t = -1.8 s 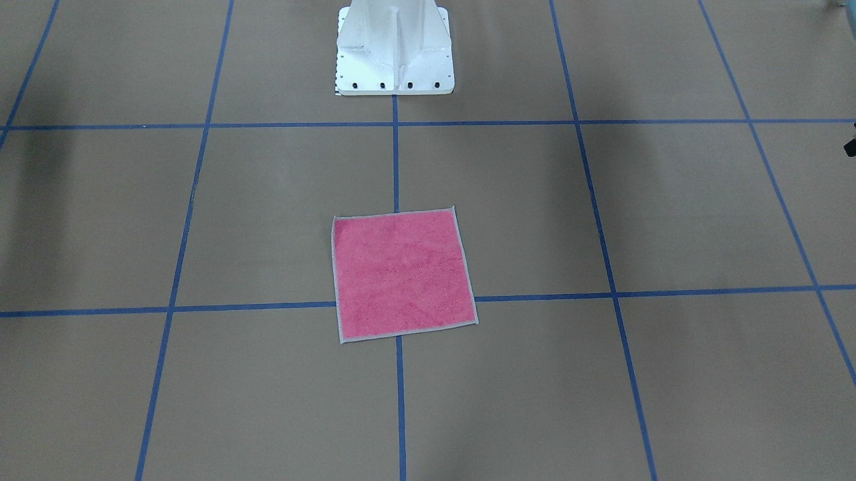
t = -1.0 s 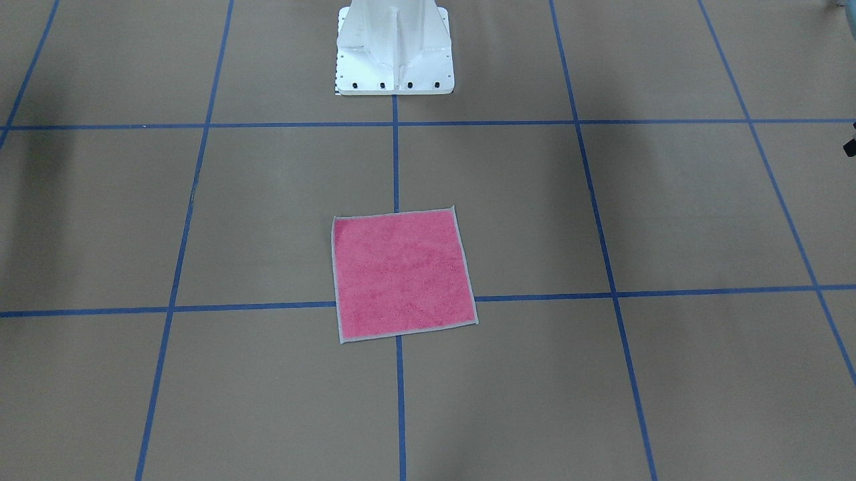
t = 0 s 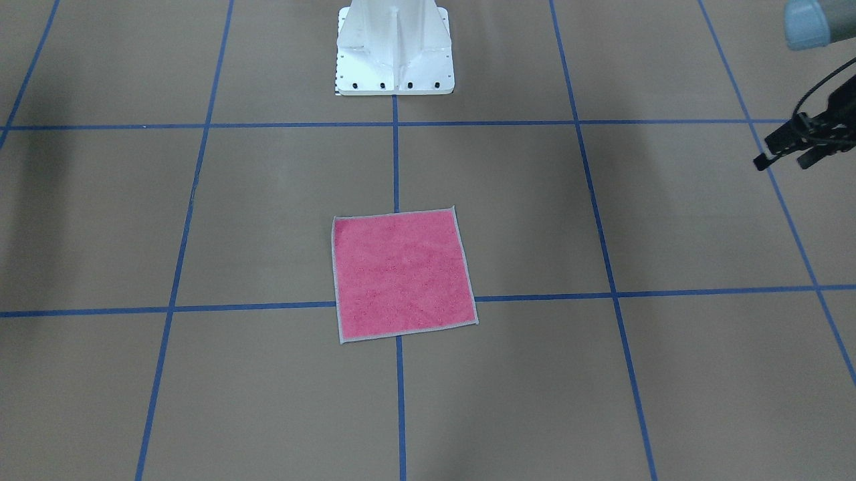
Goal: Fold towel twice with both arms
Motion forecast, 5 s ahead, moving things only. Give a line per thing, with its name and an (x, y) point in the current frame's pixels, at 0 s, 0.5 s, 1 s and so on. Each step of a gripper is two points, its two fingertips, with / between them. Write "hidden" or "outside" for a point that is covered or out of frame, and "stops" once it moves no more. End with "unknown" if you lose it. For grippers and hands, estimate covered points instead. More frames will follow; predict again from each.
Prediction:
robot's left gripper: (801, 165)/(761, 165) (638, 180)/(600, 188) (502, 187)/(466, 199) (462, 205)/(431, 216) (457, 212)/(431, 222) (458, 211)/(434, 221) (457, 211)/(436, 220) (457, 211)/(439, 219) (453, 211)/(441, 217) (448, 208)/(445, 210) (445, 206)/(445, 206)
robot's right gripper: outside outside outside outside outside outside outside outside outside outside (7, 206)/outside

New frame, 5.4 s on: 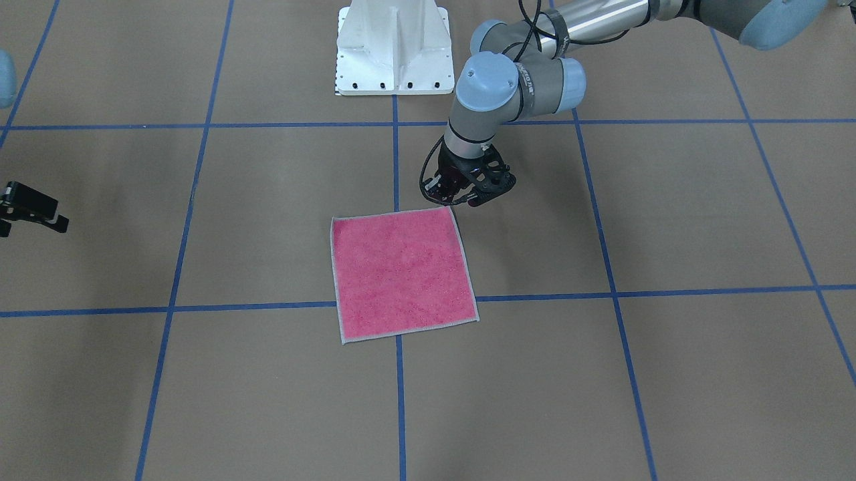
pink and grey towel: (403, 274) (403, 274) (403, 274) (403, 274) (403, 274) (403, 274) (403, 274) (401, 272) (397, 266) (390, 255) (387, 249)
robot's left gripper: (443, 205)/(443, 205) (441, 204)/(441, 204) (442, 204)/(442, 204) (441, 204)/(441, 204) (441, 204)/(441, 204) (441, 204)/(441, 204) (441, 204)/(441, 204) (441, 204)/(441, 204) (439, 202)/(439, 202) (434, 193)/(434, 193) (433, 188)/(433, 188)
robot's right gripper: (64, 226)/(11, 231) (215, 240)/(170, 231) (319, 214)/(281, 202) (346, 216)/(311, 204) (348, 227)/(321, 216) (345, 227)/(325, 219) (337, 223)/(336, 223) (334, 218)/(334, 218) (337, 206)/(336, 206) (334, 193)/(334, 193) (334, 188)/(334, 188)

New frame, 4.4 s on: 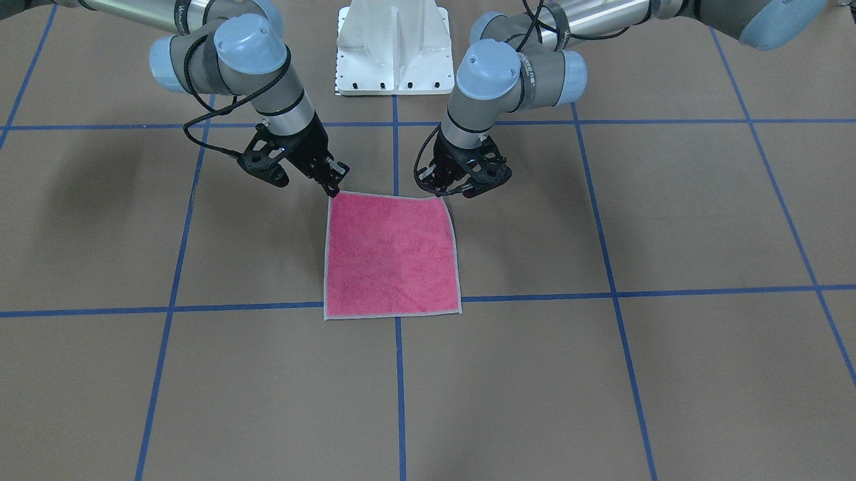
pink and grey towel: (391, 257) (387, 250) (384, 244) (383, 248) (383, 255) (383, 261) (383, 266) (384, 270) stops
robot's left gripper: (435, 196)/(435, 196) (433, 188)/(433, 188) (431, 185)/(431, 185) (430, 185)/(430, 185) (440, 202)/(440, 202) (444, 221)/(444, 221) (447, 248)/(447, 248) (447, 259)/(447, 259) (448, 266)/(448, 266) (450, 269)/(450, 269) (458, 268)/(446, 275)
robot's right gripper: (335, 195)/(335, 195) (334, 189)/(334, 189) (328, 183)/(328, 183) (327, 183)/(327, 183) (318, 204)/(318, 204) (316, 228)/(316, 228) (323, 245)/(322, 245) (322, 266)/(321, 266) (321, 277)/(321, 277) (322, 284)/(321, 284) (333, 298)/(309, 279)

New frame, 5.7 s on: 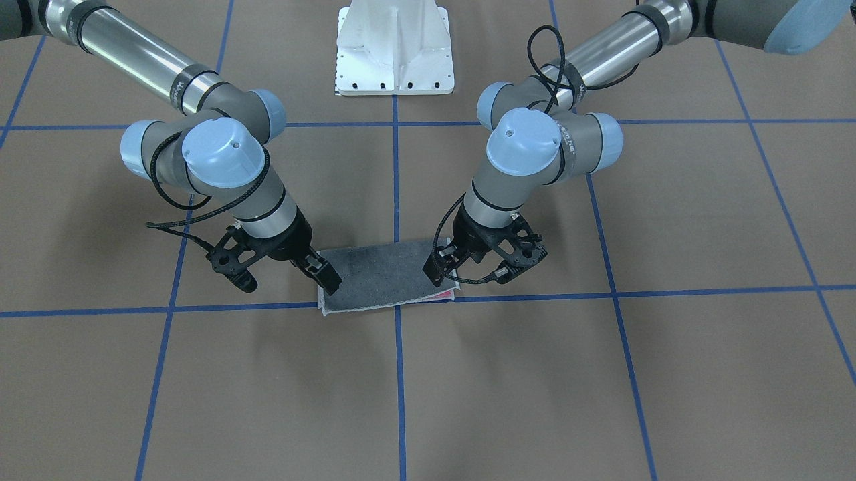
pink and grey towel: (385, 277) (385, 277) (385, 276) (385, 276) (384, 272) (382, 258) (384, 229) (386, 200) stops
robot's left gripper: (473, 263)/(435, 285) (472, 263)/(434, 284) (472, 264)/(434, 285) (473, 264)/(435, 285) (473, 264)/(435, 285) (473, 263)/(435, 284) (471, 260)/(432, 280) (471, 259)/(432, 279) (465, 247)/(427, 265) (450, 226)/(417, 235) (443, 226)/(415, 229)
robot's right gripper: (333, 291)/(301, 264) (341, 261)/(315, 235) (337, 263)/(318, 241) (330, 265)/(319, 251) (326, 258)/(326, 257) (327, 226)/(326, 226) (355, 168)/(354, 168) (374, 141)/(372, 139) (366, 163)/(348, 142) (320, 218)/(293, 189) (305, 238)/(276, 209)

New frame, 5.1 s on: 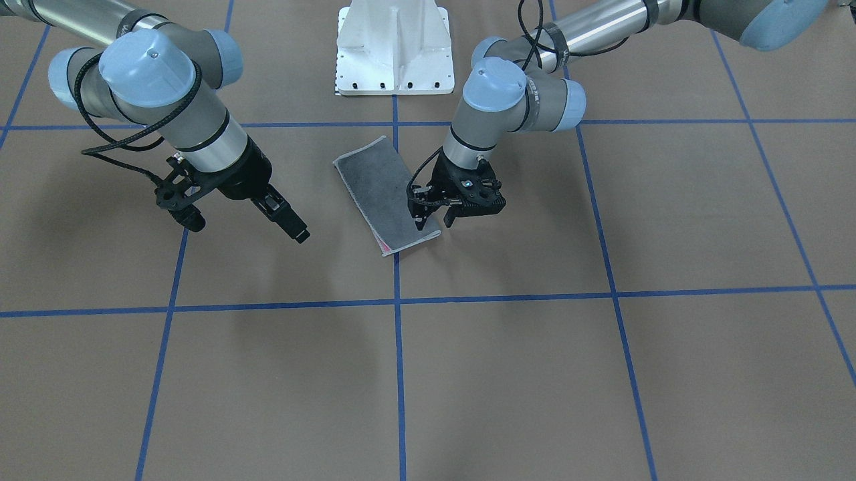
pink and grey towel: (387, 195) (387, 195) (387, 195) (387, 195) (388, 201) (391, 217) (393, 235) stops
robot's left gripper: (443, 227)/(416, 230) (445, 232)/(421, 233) (442, 235)/(424, 236) (438, 236)/(427, 237) (433, 237)/(433, 237) (421, 261)/(421, 261) (413, 296)/(412, 296) (438, 275)/(400, 279) (474, 222)/(437, 229) (467, 196)/(434, 204) (450, 188)/(421, 195)
robot's right gripper: (304, 239)/(276, 210) (302, 242)/(274, 213) (300, 242)/(272, 213) (298, 243)/(271, 213) (289, 246)/(262, 216) (282, 250)/(256, 219) (278, 253)/(252, 221) (277, 254)/(252, 222) (263, 258)/(236, 228) (236, 266)/(208, 236) (229, 267)/(201, 237)

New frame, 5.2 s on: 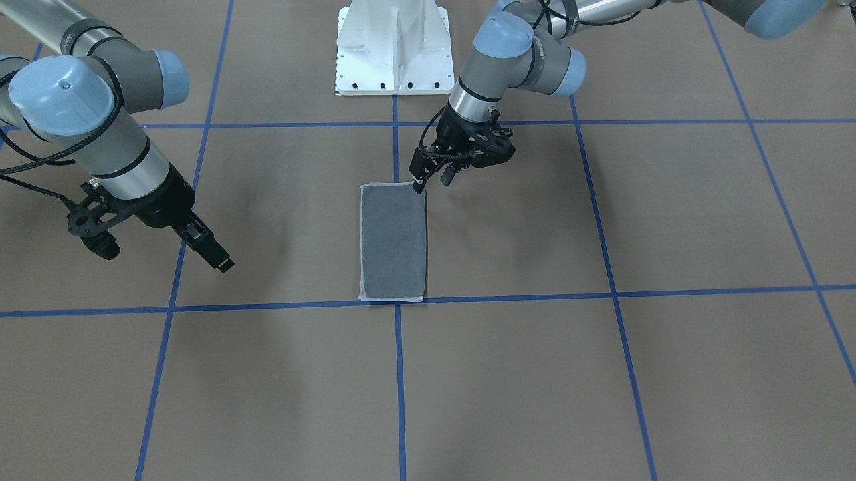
pink and grey towel: (393, 242) (393, 242) (393, 242) (393, 242) (393, 242) (393, 242) (393, 241) (393, 241) (394, 246) (393, 260) (392, 269)
robot's left gripper: (441, 187)/(415, 193) (430, 190)/(407, 195) (424, 187)/(405, 191) (422, 187)/(407, 191) (422, 188)/(408, 191) (419, 189)/(410, 191) (413, 188)/(412, 188) (401, 182)/(401, 182) (400, 195)/(400, 195) (397, 233)/(397, 233) (390, 275)/(390, 276)
robot's right gripper: (228, 267)/(201, 237) (229, 267)/(202, 237) (231, 266)/(203, 236) (231, 266)/(204, 236) (231, 265)/(203, 236) (229, 266)/(202, 236) (224, 267)/(197, 237) (212, 271)/(186, 239) (198, 274)/(173, 242) (193, 274)/(168, 241) (187, 273)/(163, 240)

